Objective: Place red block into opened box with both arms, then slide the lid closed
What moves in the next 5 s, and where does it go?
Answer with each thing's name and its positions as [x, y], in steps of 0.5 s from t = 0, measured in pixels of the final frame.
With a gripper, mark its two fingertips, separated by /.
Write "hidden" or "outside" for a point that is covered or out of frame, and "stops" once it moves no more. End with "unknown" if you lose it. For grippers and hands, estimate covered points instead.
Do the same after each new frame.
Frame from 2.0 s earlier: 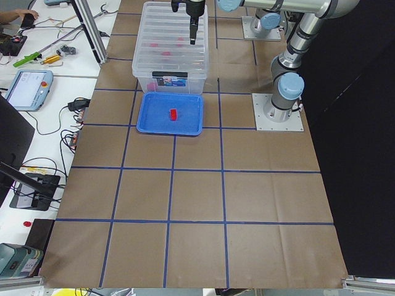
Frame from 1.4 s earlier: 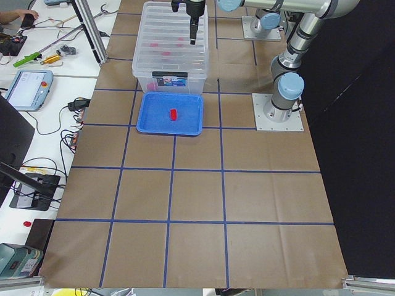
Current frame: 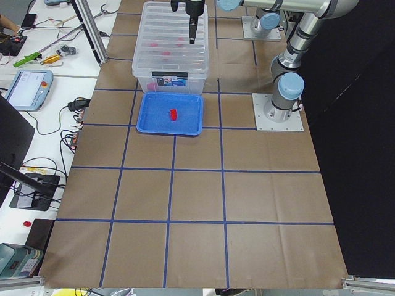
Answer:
clear plastic box lid: [173, 36] [173, 36] [173, 36] [173, 35] [173, 30] [174, 25] [175, 20] stops
robot's left gripper: [192, 44]/[194, 32] [192, 44]/[194, 32] [192, 44]/[194, 32] [192, 44]/[194, 32] [192, 44]/[194, 32] [192, 45]/[194, 33] [187, 48]/[195, 37] [180, 61]/[194, 53] [173, 79]/[191, 73] [164, 93]/[182, 90] [162, 106]/[178, 103]
robot's right gripper: outside outside [183, 2]/outside [185, 7]/outside [185, 5]/outside outside outside outside outside outside outside

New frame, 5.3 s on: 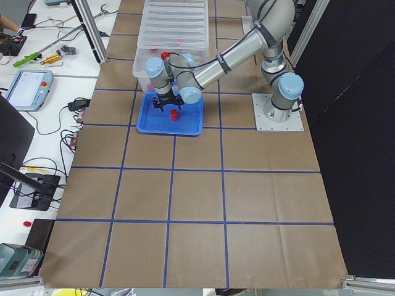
red block: [173, 115] [174, 114] [175, 113] [172, 91] [170, 68] [170, 62] [172, 68] hidden hidden hidden hidden
robot's left gripper: [164, 111]/[180, 109] [170, 114]/[185, 112] [172, 113]/[178, 112] [169, 98]/[175, 97] [166, 69]/[173, 68] [167, 58]/[174, 57] [172, 70]/[177, 69] [174, 77]/[179, 76] [175, 79]/[181, 78] [169, 74]/[183, 72] [171, 53]/[187, 50]

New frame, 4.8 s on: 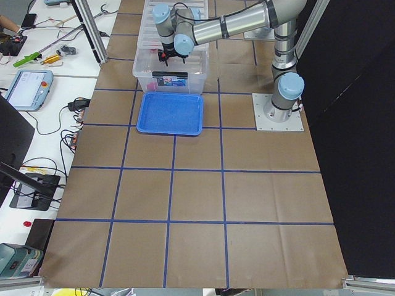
clear plastic box lid: [175, 17] [175, 17] [175, 17] [175, 17] [175, 17] [175, 17] [175, 19] [174, 23] [174, 26] [174, 31] [174, 34]
robot's left gripper: [169, 65]/[184, 62] [174, 45]/[191, 40] [176, 41]/[191, 33] [176, 40]/[182, 28] [177, 40]/[179, 27] stops
robot's right gripper: outside outside outside outside outside outside outside outside outside [189, 1]/outside [189, 4]/outside

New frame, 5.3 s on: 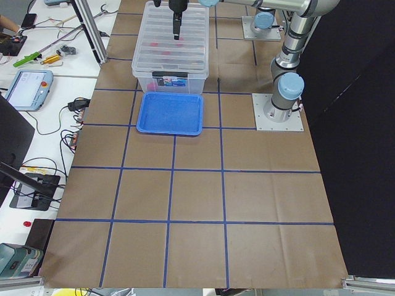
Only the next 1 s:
robot's right gripper: [189, 5]/outside outside outside

